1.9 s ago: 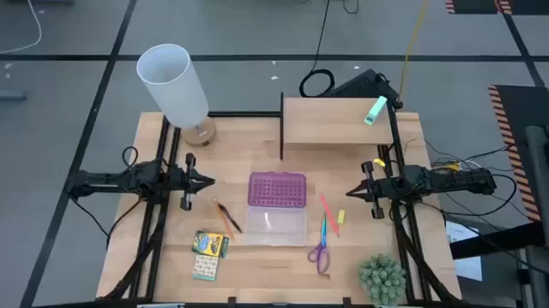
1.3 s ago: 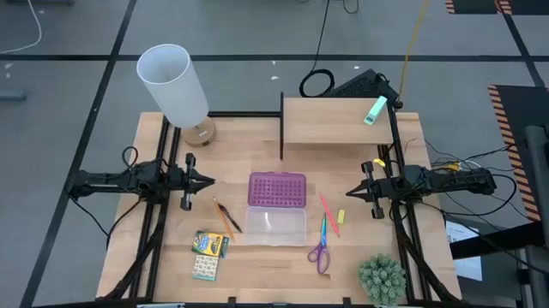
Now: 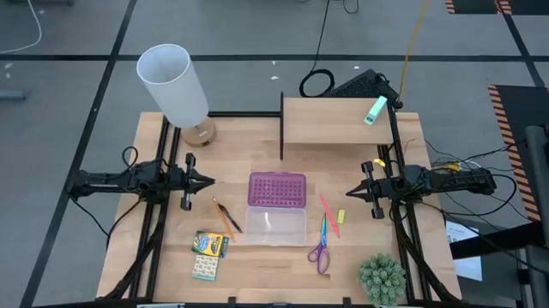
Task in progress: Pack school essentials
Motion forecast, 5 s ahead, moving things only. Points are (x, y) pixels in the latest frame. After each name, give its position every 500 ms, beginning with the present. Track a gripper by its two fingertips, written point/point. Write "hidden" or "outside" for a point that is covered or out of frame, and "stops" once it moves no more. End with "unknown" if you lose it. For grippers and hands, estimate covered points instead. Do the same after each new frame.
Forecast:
robot's right gripper: (346, 196)/(346, 196) (346, 196)/(346, 196) (346, 196)/(346, 196) (345, 189)/(345, 189) (352, 185)/(352, 185) (359, 170)/(359, 170) (354, 165)/(354, 165) (345, 168)/(345, 168) (344, 167)/(344, 167) (340, 170)/(340, 170) (338, 173)/(338, 173)

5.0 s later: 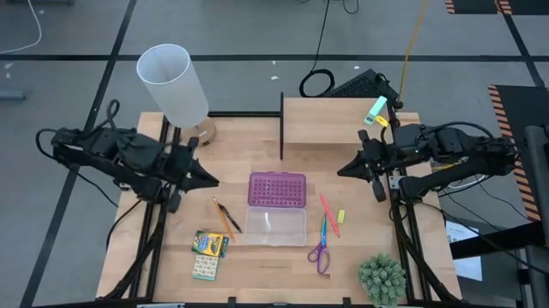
robot's left gripper: (220, 183)/(220, 185) (237, 202)/(236, 204) (239, 202)/(239, 205) (239, 203)/(239, 205) (235, 195)/(235, 198) (238, 188)/(237, 190) stops
robot's right gripper: (338, 173)/(338, 173) (332, 182)/(332, 182) (327, 202)/(327, 202) (330, 215)/(333, 210) (330, 226)/(334, 218) (331, 234)/(334, 225) (328, 233)/(331, 224) (331, 230)/(334, 222) (333, 230)/(337, 223) (337, 226)/(338, 225) (338, 226)/(339, 225)

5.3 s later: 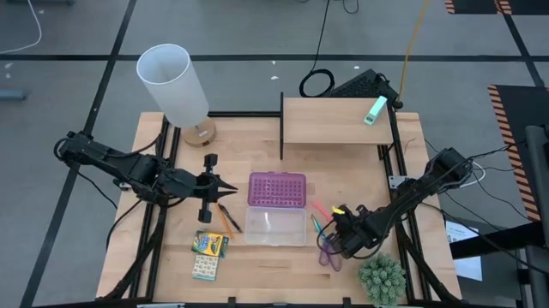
pink pen: (329, 217) (325, 210) (321, 203) (309, 201) (295, 202) (280, 207) (272, 215) (272, 219) stops
robot's right gripper: (338, 224)/(338, 224) (340, 218)/(340, 218) (331, 211)/(331, 211) (317, 206)/(317, 205) (304, 204)/(304, 203) (287, 210)/(287, 209) (281, 219)/(281, 218) (283, 224)/(283, 223) (287, 221)/(287, 220) (287, 218)/(287, 217) (286, 218)/(287, 215)

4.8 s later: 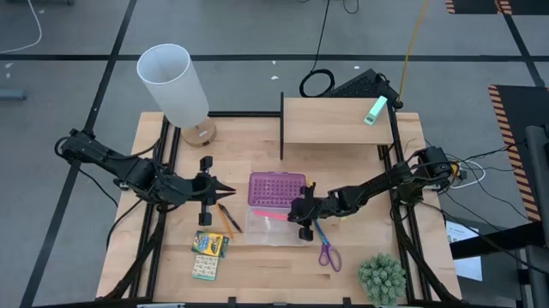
robot's left gripper: (236, 190)/(236, 193) (237, 191)/(237, 193) (246, 206)/(246, 208) (220, 225)/(220, 230) (225, 215)/(222, 224) (223, 213)/(219, 221) (219, 210)/(215, 217) (223, 211)/(219, 218) (222, 213)/(219, 216) stops
robot's right gripper: (287, 218)/(287, 215) (287, 217)/(287, 214) (299, 209)/(299, 205) (304, 209)/(304, 205) (311, 215)/(310, 211) stops

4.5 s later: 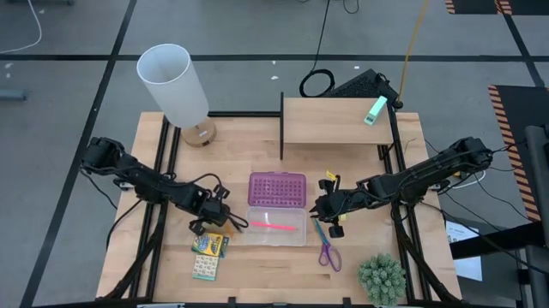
orange pencil: (224, 218) hidden hidden (216, 229) (216, 229) (217, 229) (219, 229) (220, 229) (219, 230) (219, 230) (217, 226)
robot's left gripper: (220, 212)/(218, 215) (219, 215)/(218, 216) (217, 216)/(216, 217) (216, 219)/(215, 219) (207, 226)/(206, 227) (207, 236)/(207, 237) (208, 226)/(208, 231) (209, 225)/(209, 233) (209, 228)/(209, 231) stops

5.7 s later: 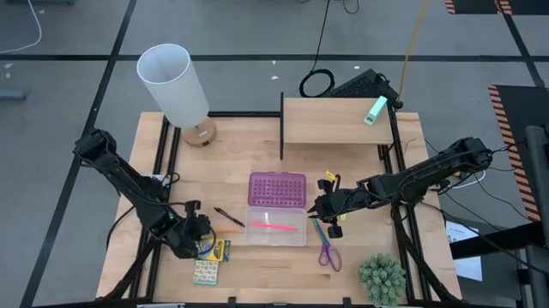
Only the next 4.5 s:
orange pencil: (217, 229) (227, 224) (249, 215) (269, 213) (278, 218) (277, 219) stops
robot's left gripper: (207, 231)/(207, 233) (219, 227)/(219, 229) (242, 212)/(241, 214) (265, 212)/(265, 215) (274, 217)/(274, 220) (270, 219)/(270, 221) (269, 220)/(269, 222) (269, 220)/(269, 224) (269, 218)/(269, 225) (239, 215)/(239, 222)
robot's right gripper: (307, 216)/(307, 212) (308, 216)/(307, 212) (321, 211)/(320, 207) (329, 206)/(329, 202) (330, 206)/(329, 202) (329, 206)/(328, 202) (327, 207)/(327, 203) (328, 213)/(327, 208) stops

